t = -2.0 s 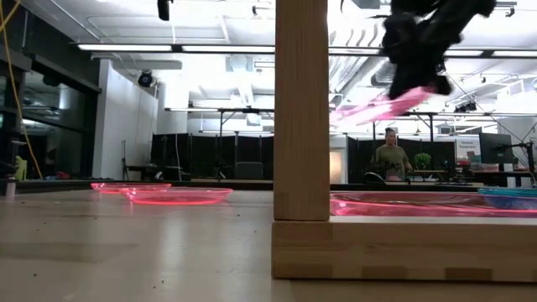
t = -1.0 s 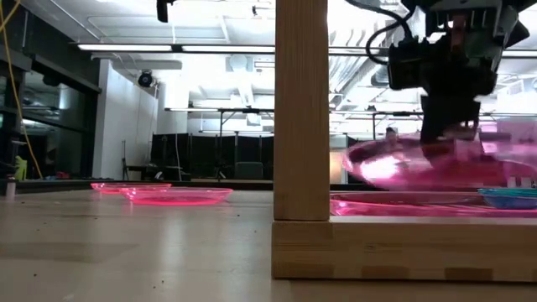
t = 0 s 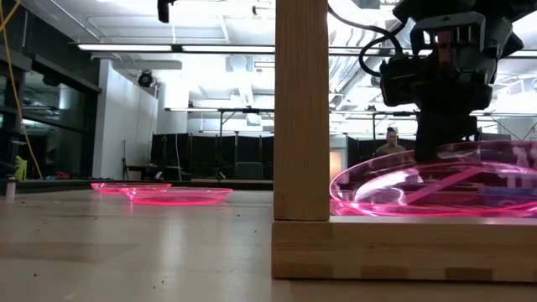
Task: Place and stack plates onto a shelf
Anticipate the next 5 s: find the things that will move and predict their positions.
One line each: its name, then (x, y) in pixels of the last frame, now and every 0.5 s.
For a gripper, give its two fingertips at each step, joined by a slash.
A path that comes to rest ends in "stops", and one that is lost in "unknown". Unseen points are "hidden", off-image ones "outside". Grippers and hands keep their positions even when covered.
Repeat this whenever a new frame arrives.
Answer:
pink plastic plate: (461, 181) (459, 196) (457, 202) stops
robot's left gripper: outside outside outside (208, 2)/outside (209, 69)/(213, 59) (159, 163)/(169, 156) (155, 183)/(166, 177) (150, 198)/(162, 193) (148, 198)/(159, 193) (144, 200)/(155, 194) (142, 202)/(154, 197)
robot's right gripper: (419, 157)/(419, 157) (410, 132)/(412, 151) (436, 98)/(433, 115) (366, 40)/(372, 61) (353, 41)/(358, 61) (352, 49)/(358, 69) stops

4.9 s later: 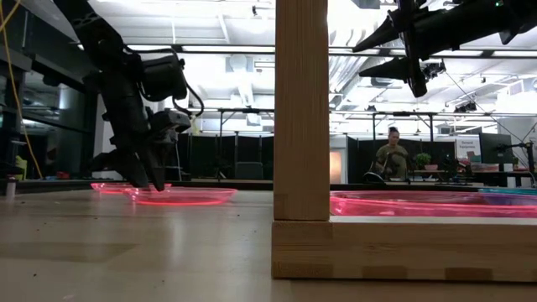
pink plastic plate: (457, 202) (457, 202) (457, 202) (457, 202) (457, 202) (457, 202) (457, 202) (457, 202) (455, 202) (445, 204) (412, 204)
pink plastic plate: (180, 195) (188, 191) (217, 147) (273, 69) (336, 18) (376, 38) (411, 60) (446, 90) (463, 114) (448, 138) (409, 186)
wooden shelf: (420, 185) (420, 185) (420, 185) (420, 185) (420, 185) (420, 185) (420, 185) (420, 185) (417, 185) (407, 185) (371, 184)
robot's left gripper: (142, 202)/(154, 197) (146, 201)/(152, 198) (186, 148)/(186, 148) (242, 64)/(242, 64) (301, 32)/(301, 32) (328, 53)/(328, 53) (354, 75)/(354, 75) (383, 98)/(383, 98) (399, 99)/(399, 99) (395, 103)/(395, 102) (378, 109)/(376, 103)
robot's right gripper: (353, 53)/(359, 73) (353, 53)/(359, 74) (353, 54)/(360, 74) (352, 28)/(356, 49) (382, 5)/(387, 24) (384, 10)/(390, 28) (381, 18)/(388, 36) (381, 22)/(388, 39) (381, 28)/(388, 45) stops

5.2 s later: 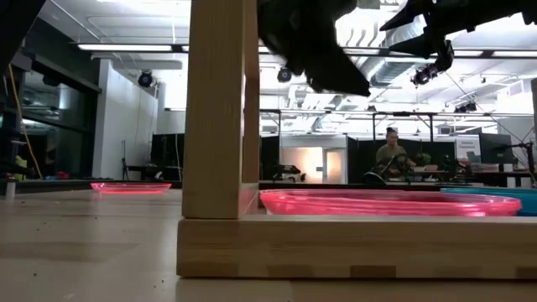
pink plastic plate: (131, 188) (131, 188) (131, 188) (131, 188) (131, 188) (138, 185) (179, 145) (252, 67) (325, 82) (332, 90) (329, 93)
robot's left gripper: (368, 95)/(366, 86) (297, 28)/(299, 17) (190, 120)/(195, 116) (149, 179)/(153, 182) (147, 186)/(151, 191) (152, 189)/(153, 189) (182, 138)/(182, 138) (262, 45)/(262, 45) (307, 72)/(307, 72) (312, 79)/(312, 79) (310, 81)/(310, 81)
robot's right gripper: (380, 30)/(388, 47) (381, 30)/(388, 47) (380, 33)/(388, 50) (380, 36)/(389, 52) (380, 38)/(389, 55) (380, 39)/(389, 55) (380, 40)/(389, 56) (380, 39)/(388, 55) (373, 41)/(378, 63) (364, 81)/(375, 101) (362, 92)/(368, 103)

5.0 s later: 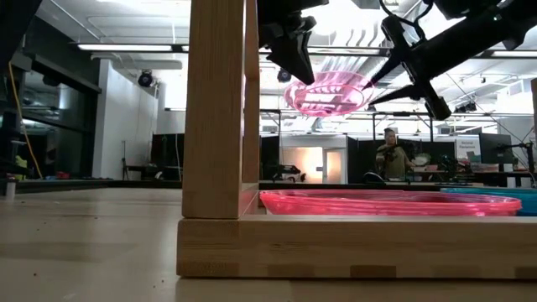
pink plastic plate: (329, 93) (333, 95) (333, 103) (342, 114) (378, 161) (398, 184) (396, 195) (392, 200) stops
robot's left gripper: (310, 81)/(310, 81) (313, 78)/(311, 80) (305, 36)/(303, 38) outside outside outside outside outside outside outside outside
robot's right gripper: (362, 92)/(368, 103) (365, 98)/(365, 98) (367, 105)/(367, 105) (369, 117)/(369, 117) (365, 155)/(365, 155) (351, 176)/(351, 176) (364, 176)/(361, 190) (408, 117)/(403, 136) (397, 67)/(395, 94) (369, 18)/(369, 44) (366, 16)/(367, 41)

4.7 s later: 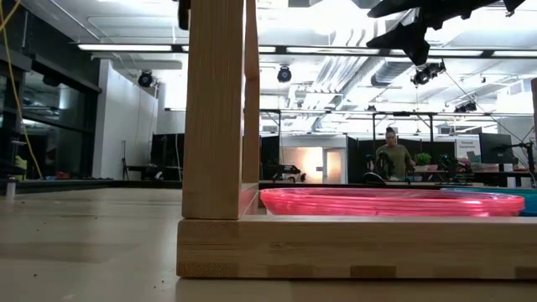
robot's left gripper: outside (191, 5)/outside (152, 36)/(152, 35) (146, 50)/(146, 50) stops
robot's right gripper: (367, 19)/(368, 44) (365, 12)/(365, 38) (364, 14)/(365, 39) (365, 13)/(365, 38) (387, 34)/(387, 44) (404, 40)/(404, 41) (418, 40)/(418, 40) (446, 9)/(446, 9) (430, 45)/(430, 45) (429, 61)/(429, 61) (429, 61)/(429, 62)

